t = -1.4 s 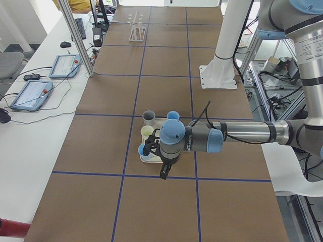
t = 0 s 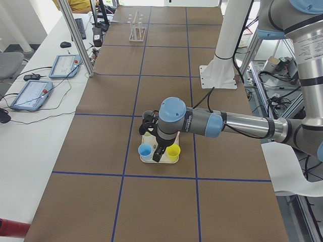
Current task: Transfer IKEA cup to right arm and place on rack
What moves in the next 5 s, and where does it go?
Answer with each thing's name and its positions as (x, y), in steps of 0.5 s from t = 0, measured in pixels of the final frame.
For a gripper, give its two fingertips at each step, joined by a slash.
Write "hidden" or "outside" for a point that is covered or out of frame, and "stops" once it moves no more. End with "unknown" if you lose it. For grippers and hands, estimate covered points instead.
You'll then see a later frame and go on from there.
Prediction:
robot's left gripper: (157, 158)/(166, 143) (141, 143)/(152, 130) (125, 130)/(139, 119) (121, 125)/(136, 115) (124, 140)/(137, 129) (128, 163)/(139, 150) (135, 166)/(144, 153) (140, 162)/(148, 149) (142, 159)/(147, 150) (144, 156)/(145, 155) (144, 154)/(144, 153)
robot's right gripper: (170, 2)/outside outside outside (162, 1)/outside (162, 12)/(160, 9) (162, 22)/(159, 18) stops

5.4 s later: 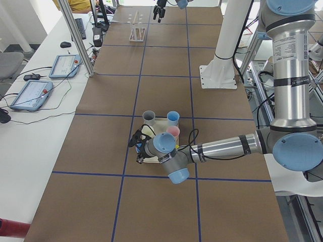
light blue cup: (142, 150) (142, 120) (143, 91) (149, 62) (155, 44) (160, 44) stops
robot's left gripper: (139, 153)/(139, 153) (138, 131)/(138, 131) (145, 89)/(145, 89) (151, 59)/(151, 58) (157, 49)/(157, 48) (163, 50)/(163, 49) (164, 50)/(164, 50) stops
robot's right gripper: (159, 23)/(154, 20) (156, 24)/(149, 22) (159, 29)/(150, 27) (163, 37)/(153, 36) (167, 49)/(156, 48) (169, 51)/(158, 49) (170, 51)/(158, 49) (171, 51)/(159, 49) (171, 51)/(159, 49) (170, 51)/(160, 49) (170, 52)/(162, 50)

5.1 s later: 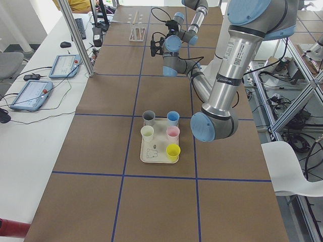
light blue cup: (162, 44) (154, 42) (146, 40) (138, 36) (132, 22) (126, 7) (126, 4) (128, 7) (129, 12) (129, 14) (130, 17)
robot's left gripper: (163, 53)/(163, 51) (160, 61)/(160, 48) (150, 83)/(153, 69) (144, 113)/(152, 100) (147, 122)/(156, 110) stops
robot's right gripper: (170, 52)/(162, 50) (169, 52)/(161, 50) (156, 51)/(148, 48) (141, 39)/(135, 34) (133, 20)/(127, 15) (128, 3)/outside (128, 0)/outside (130, 5)/(125, 5) (131, 9)/(126, 9) (132, 11)/(127, 12) (132, 13)/(127, 13)

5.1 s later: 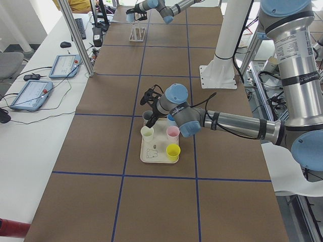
pale cream cup: (147, 134) (147, 134) (147, 134) (147, 134) (147, 134) (147, 134) (147, 133) (147, 133) (146, 132) (145, 129) (144, 115)
robot's left gripper: (148, 124)/(157, 112) (148, 124)/(157, 111) (148, 124)/(157, 111) (148, 125)/(156, 112) (145, 130)/(152, 117) (140, 138)/(146, 124) (141, 138)/(145, 126) (142, 138)/(144, 131) (143, 136)/(143, 134) (142, 133)/(142, 133) (140, 121)/(140, 121)
robot's right gripper: (132, 13)/(127, 13) (133, 12)/(127, 13) (133, 12)/(126, 12) (137, 18)/(130, 12) (146, 25)/(139, 18) (152, 32)/(146, 26) (154, 33)/(147, 27) (154, 33)/(147, 27) (154, 33)/(147, 27) (154, 34)/(147, 28) (157, 37)/(149, 32)

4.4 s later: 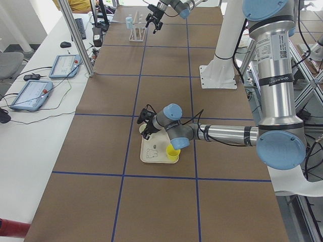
pale cream cup: (145, 131) (144, 116) (144, 101) (150, 76) (157, 53) (163, 49) (164, 48) stops
robot's left gripper: (143, 134)/(143, 134) (140, 123)/(140, 123) (143, 93)/(143, 93) (148, 70)/(148, 70) (155, 59)/(155, 59) (162, 53)/(162, 53) (164, 53)/(164, 52) (164, 53)/(164, 53) (164, 55)/(164, 55) (164, 55)/(164, 54) (165, 56)/(165, 51)
robot's right gripper: (154, 33)/(147, 28) (156, 36)/(148, 31) (162, 45)/(153, 41) (170, 52)/(159, 49) (175, 53)/(163, 51) (174, 54)/(162, 51) (174, 54)/(163, 51) (175, 54)/(163, 51) (175, 53)/(163, 51) (173, 53)/(163, 51) (172, 53)/(163, 51)

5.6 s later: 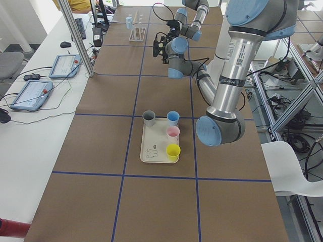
pale cream cup: (166, 46) (153, 37) (140, 29) (131, 17) (128, 9) (127, 12) (127, 16) (128, 19) (129, 22) (129, 24) (130, 25)
robot's left gripper: (159, 65)/(160, 52) (147, 86)/(152, 74) (137, 109)/(146, 99) (142, 112)/(151, 102) stops
robot's right gripper: (166, 52)/(158, 49) (155, 45)/(147, 41) (141, 30)/(135, 26) (132, 11)/(126, 8) (131, 4)/(125, 4) (130, 8)/(124, 8) (130, 11)/(125, 12) (131, 14)/(126, 15) (132, 16)/(127, 17) (134, 16)/(126, 18) (132, 15)/(124, 15)

